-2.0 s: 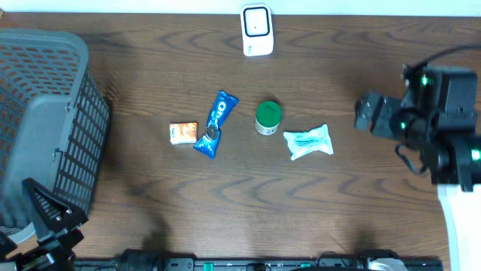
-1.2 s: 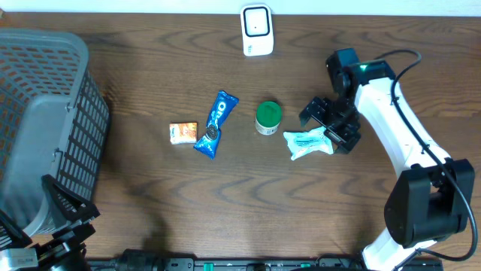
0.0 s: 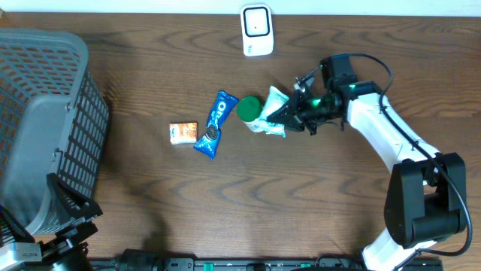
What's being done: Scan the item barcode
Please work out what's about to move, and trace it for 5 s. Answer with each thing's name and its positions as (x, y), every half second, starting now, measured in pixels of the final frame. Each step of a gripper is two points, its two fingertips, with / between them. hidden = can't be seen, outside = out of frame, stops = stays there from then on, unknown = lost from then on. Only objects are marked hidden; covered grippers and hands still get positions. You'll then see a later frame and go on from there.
light teal wipes packet: (274, 111) (272, 108) (234, 107) (217, 117) (219, 100) (242, 75) (274, 45) (264, 20) (250, 25) (247, 30) (260, 47)
robot's left gripper: outside/(50, 174) (1, 202)/(52, 173) (18, 195)/(68, 167) (24, 194)/(74, 167) (25, 194)/(75, 166) (58, 178)/(88, 152) (93, 169)/(113, 147) (97, 174)/(118, 150) stops
robot's right gripper: (269, 120)/(269, 121) (266, 118)/(266, 118) (226, 114)/(225, 113) (208, 120)/(208, 118) (214, 114)/(213, 113) (238, 83)/(238, 83) (270, 61)/(273, 62) (262, 18)/(263, 18) (243, 23)/(244, 24) (244, 30)/(245, 31) (243, 29)/(243, 31)

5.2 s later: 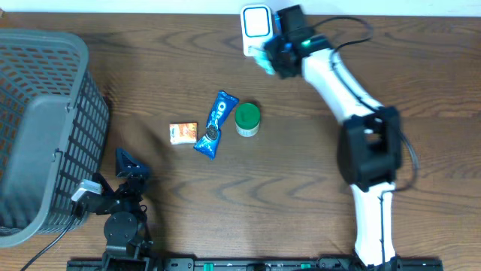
light teal wipes packet: (270, 57) (336, 88) (402, 119) (447, 155) (448, 161) (414, 153) (405, 150) (425, 151) (459, 154) (474, 164) (479, 171)
robot's right gripper: (273, 56)/(274, 57) (392, 81)/(393, 82) (408, 120)/(408, 121) (457, 155)/(458, 156) (443, 161)/(443, 162) (409, 149)/(409, 151) (394, 145)/(394, 146) (414, 131)/(413, 132) (462, 148)/(461, 149) outside (473, 69)/outside

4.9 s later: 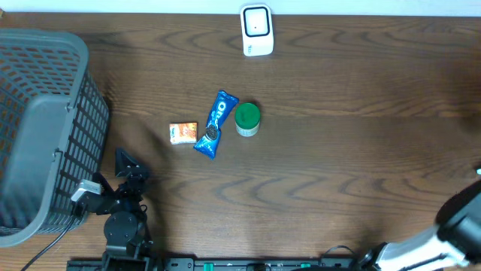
white jar with green lid: (247, 120) (247, 120) (247, 120) (247, 120) (247, 120) (250, 124) (270, 125) (302, 144) (313, 143) stops
robot's right gripper: outside (286, 90)/(320, 97) (263, 84)/(288, 111) (235, 96)/(244, 134) (232, 103)/(236, 137) (245, 114)/(247, 136) (260, 121)/(276, 135) (286, 140)/(319, 129) (293, 126)/(331, 113) (283, 117)/(313, 141) (301, 130)/(306, 162)

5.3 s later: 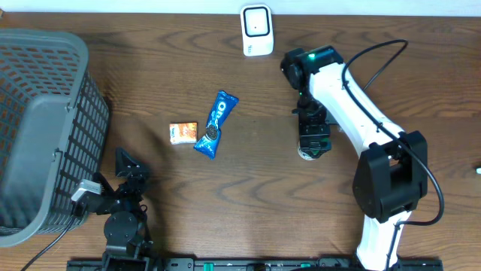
white jar with green lid: (313, 143) (313, 143) (312, 146) (293, 131) (284, 117) hidden hidden hidden hidden hidden (436, 117)
robot's right gripper: (313, 124)/(315, 156) (310, 139)/(315, 169) (309, 138)/(317, 157) (276, 121)/(296, 134) (269, 118)/(288, 128) (274, 42)/(295, 47) outside (261, 4)/(282, 5) (252, 27)/(274, 25) (381, 55)/(406, 66) (434, 105)/(449, 124)

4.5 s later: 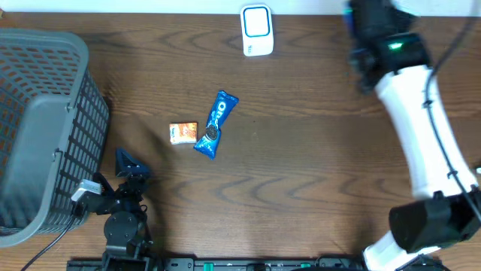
white jar with green lid: hidden (436, 117) (452, 132) (463, 140) hidden hidden (465, 142) stops
blue Oreo packet: (216, 124) (216, 124) (216, 124) (216, 124) (216, 124) (216, 124) (216, 124) (216, 124) (216, 124) (219, 128) (263, 129)
robot's right gripper: (381, 55)/(406, 66) (434, 105)/(449, 124) (461, 121)/(465, 146) outside (478, 45)/outside (235, 94)/(273, 99) (192, 136)/(227, 128) (196, 109)/(224, 115) (208, 109)/(230, 120) (225, 126)/(226, 127) (257, 127)/(257, 127)

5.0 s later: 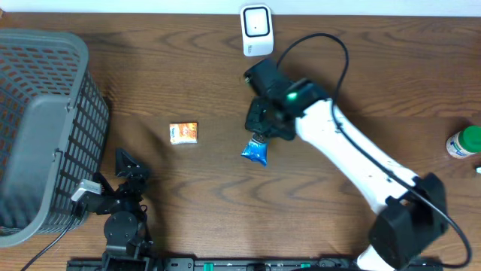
blue Oreo packet: (263, 129) (227, 126) (225, 139) (228, 139) (221, 122) (238, 81) (261, 40) (270, 17) (302, 40) (382, 77) (432, 98)
robot's right gripper: (257, 127)/(257, 127) (218, 124)/(218, 124) (217, 136)/(217, 136) (218, 137)/(218, 137) (210, 118)/(210, 118) (234, 77)/(234, 77) (269, 20)/(269, 20) (273, 5)/(273, 5) (299, 31)/(299, 31) (412, 67)/(412, 67) (454, 110)/(454, 115)

